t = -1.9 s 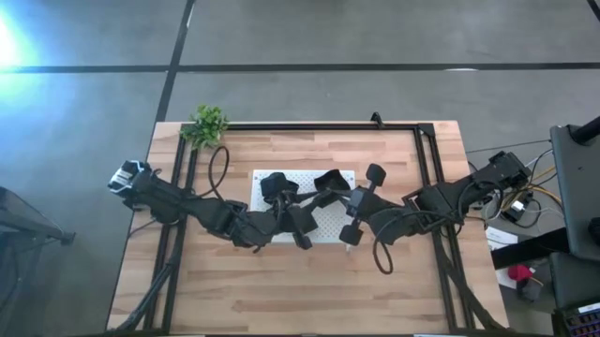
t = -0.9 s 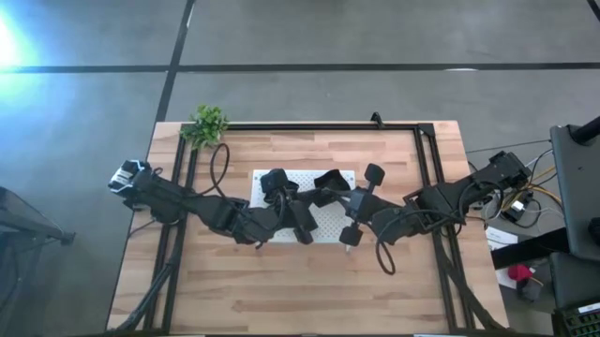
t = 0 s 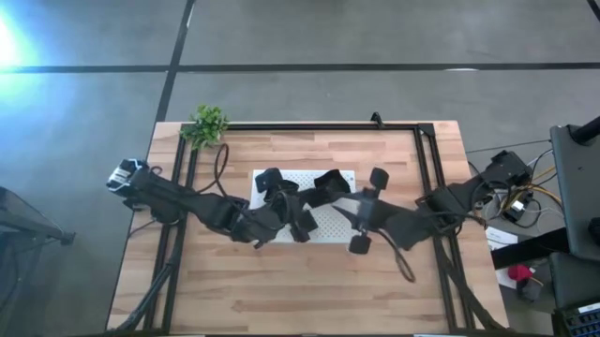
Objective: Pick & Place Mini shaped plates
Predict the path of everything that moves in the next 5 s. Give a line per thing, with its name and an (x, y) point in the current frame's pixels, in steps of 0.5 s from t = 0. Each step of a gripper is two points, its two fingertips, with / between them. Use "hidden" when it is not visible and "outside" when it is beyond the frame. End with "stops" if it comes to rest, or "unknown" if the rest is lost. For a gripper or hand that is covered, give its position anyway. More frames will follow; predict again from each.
black leaf-shaped mini plate: (317, 197) (298, 197) (283, 193) stops
robot's left gripper: (314, 189)/(314, 189) (300, 205)/(300, 205) (298, 212)/(298, 212) (299, 213)/(299, 213) (298, 212)/(300, 215) (294, 199)/(295, 202) (281, 211)/(281, 211) (246, 205)/(246, 205) (231, 202)/(231, 202) (216, 194)/(216, 194) (204, 190)/(204, 190)
robot's right gripper: (333, 204)/(336, 195) (343, 210)/(345, 200) (343, 210)/(346, 199) (344, 210)/(346, 199) (344, 210)/(346, 199) (356, 210)/(356, 206) (374, 237)/(374, 236) (395, 227)/(395, 227) (405, 211)/(405, 211) (411, 199)/(411, 199) (420, 193)/(420, 193)

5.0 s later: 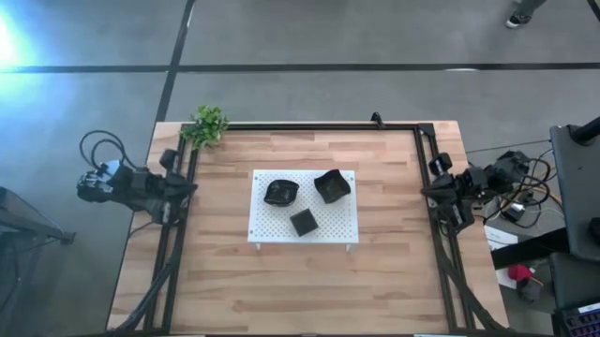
robot's left gripper: (204, 190)/(204, 190) (212, 193)/(212, 193) (226, 203)/(226, 203) (232, 208)/(232, 208) stops
robot's right gripper: (420, 193)/(420, 193) (423, 191)/(423, 191) (407, 205)/(407, 205) (392, 218)/(392, 218) (391, 219)/(391, 219) stops

